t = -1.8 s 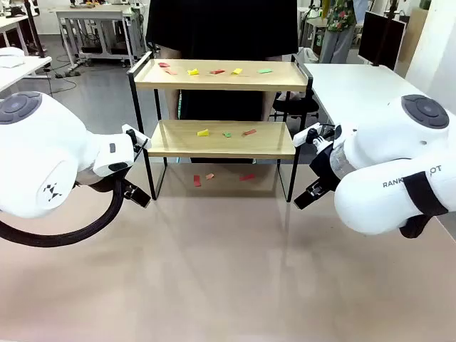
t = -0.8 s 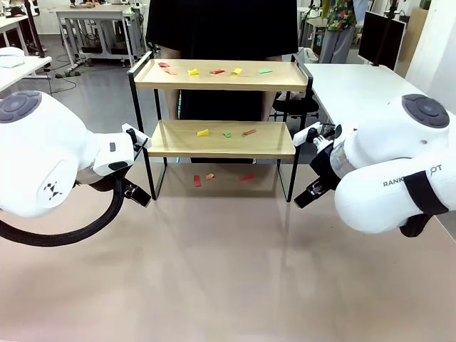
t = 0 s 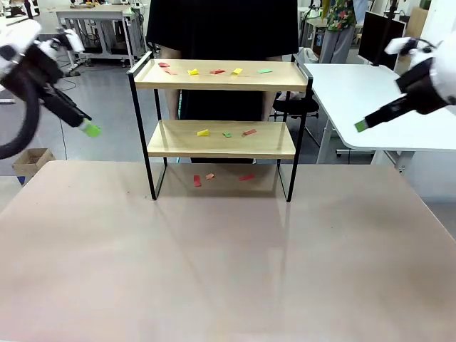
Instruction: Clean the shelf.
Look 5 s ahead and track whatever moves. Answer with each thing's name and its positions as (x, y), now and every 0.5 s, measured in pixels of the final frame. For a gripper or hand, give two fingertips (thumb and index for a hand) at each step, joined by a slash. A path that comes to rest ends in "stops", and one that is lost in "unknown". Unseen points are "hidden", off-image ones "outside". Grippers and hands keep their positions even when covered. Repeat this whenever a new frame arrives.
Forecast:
turquoise microfiber duster: hidden hidden hidden hidden hidden hidden hidden hidden hidden (147, 102) (125, 86)
hand on the left: outside outside outside outside outside outside outside outside outside (138, 103)/(139, 116) (115, 86)/(114, 104)
robot's left gripper: (99, 137)/(91, 124) (52, 142)/(60, 129) (54, 143)/(62, 129) (47, 132)/(55, 121) (39, 127)/(53, 112) (48, 134)/(64, 119) (44, 129)/(61, 113) (38, 125)/(57, 109) stops
robot's right gripper: (378, 119)/(354, 128) (400, 122)/(388, 130) (398, 126)/(386, 135) (408, 122)/(397, 131) (414, 124)/(409, 135) (413, 127)/(411, 136) (414, 122)/(411, 132) stops

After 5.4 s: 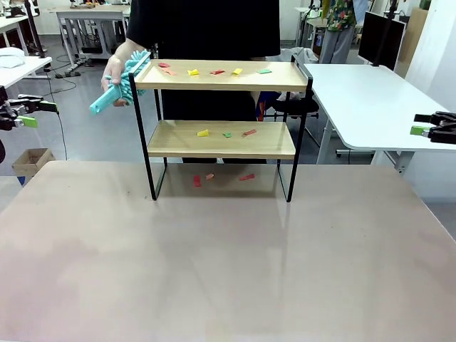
hand on the left: (115, 83)/(113, 103) (114, 79)/(112, 99) (119, 76)/(116, 96) (119, 75)/(116, 94) (115, 74)/(113, 93) (111, 73)/(111, 93) (108, 73)/(110, 94) (107, 74)/(109, 94) (107, 74)/(109, 95) (107, 74)/(109, 95) (105, 71)/(107, 95)
robot's left gripper: (38, 125)/(57, 110) (38, 125)/(57, 110) (35, 111)/(54, 97) (63, 52)/(65, 47) (90, 72)/(80, 62) (90, 72)/(79, 63) (101, 74)/(79, 61) (99, 90)/(75, 79) (98, 104)/(79, 97) (100, 98)/(89, 94) (98, 97)/(94, 96)

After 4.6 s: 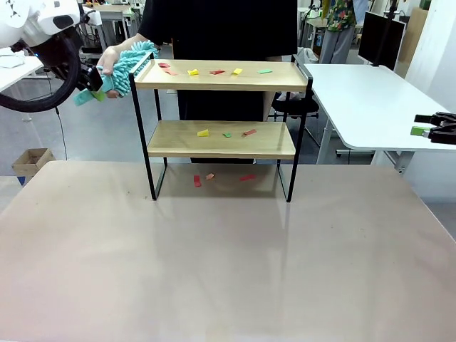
turquoise microfiber duster: (121, 73) (120, 73) (120, 74) (120, 76) (104, 87) (80, 113) (57, 148) (61, 183) (66, 219) (67, 227) (67, 227)
hand on the left: (107, 73)/(109, 95) (104, 70)/(107, 96) (102, 68)/(105, 96) outside outside outside outside outside outside (194, 119)/(184, 124) (209, 31)/(201, 40)
robot's left gripper: (98, 97)/(95, 96) (98, 97)/(94, 96) (98, 98)/(94, 97) (99, 99)/(95, 98) (92, 101)/(88, 100) (42, 114)/(37, 112) outside outside outside stops

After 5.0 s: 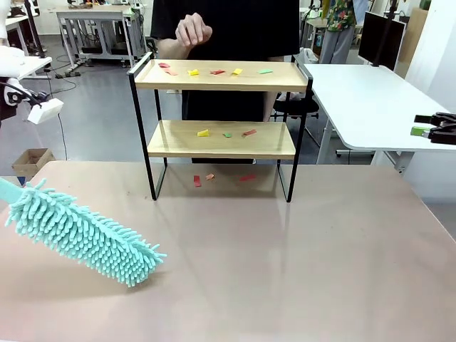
turquoise microfiber duster: (67, 227) (67, 227) (67, 227) (78, 196) (89, 165) (108, 129) (139, 88) (177, 56) (232, 44) (274, 38) (286, 40)
hand on the left: (209, 31)/(201, 40) (204, 51)/(199, 62) (206, 50)/(199, 62) (207, 49)/(201, 59) (208, 49)/(202, 55) (209, 48)/(203, 53) outside outside outside outside outside
robot's left gripper: outside outside outside outside outside (15, 108)/(19, 109) (97, 79)/(96, 81) (102, 75)/(100, 77) (213, 61)/(207, 63) (274, 46)/(267, 48) (289, 52)/(282, 54)

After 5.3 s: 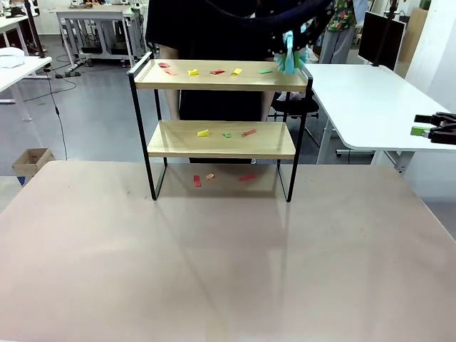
turquoise microfiber duster: (291, 53) (287, 69) (285, 71) (260, 69) (211, 65) (151, 56) (128, 35) (148, 24) (156, 33) (128, 78) (98, 135)
green paper scrap: (265, 71) (265, 71) (265, 71) hidden hidden hidden (109, 180) (110, 210) stops
yellow paper scrap: (237, 71) (237, 71) (237, 71) (237, 71) hidden hidden (169, 129) (185, 144) (185, 144) hidden hidden
yellow paper scrap: (193, 72) (193, 72) (193, 72) (193, 72) (193, 72) hidden (133, 171) (143, 193) stops
red paper scrap: (217, 72) (217, 72) (217, 72) (215, 72) (204, 72) hidden (137, 151) (142, 180) stops
orange paper scrap: (170, 72) (170, 72) (170, 72) (170, 72) (164, 72) (140, 72) hidden (165, 177) stops
robot's left gripper: (296, 66)/(288, 67) (293, 82)/(286, 83) (294, 85)/(287, 86) (264, 78)/(257, 79) (216, 77)/(209, 77) (140, 70)/(133, 69) (131, 35)/(124, 33) (143, 36)/(136, 35) (149, 32)/(144, 34) (65, 73)/(66, 76) outside

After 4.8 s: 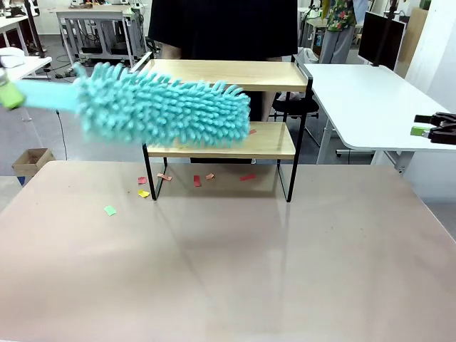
turquoise microfiber duster: (110, 105) (80, 181) (68, 215) (68, 218) (68, 218) (68, 218) (68, 218) (68, 218) (88, 205) (137, 173) (187, 141)
hand on the right: outside outside outside outside outside (196, 107)/(197, 116) (185, 114)/(187, 125) (185, 113)/(187, 125) (185, 113)/(187, 125) outside outside
robot's left gripper: (16, 105)/(17, 107) outside outside outside outside outside outside outside outside (39, 170)/(40, 169) (133, 141)/(129, 141)

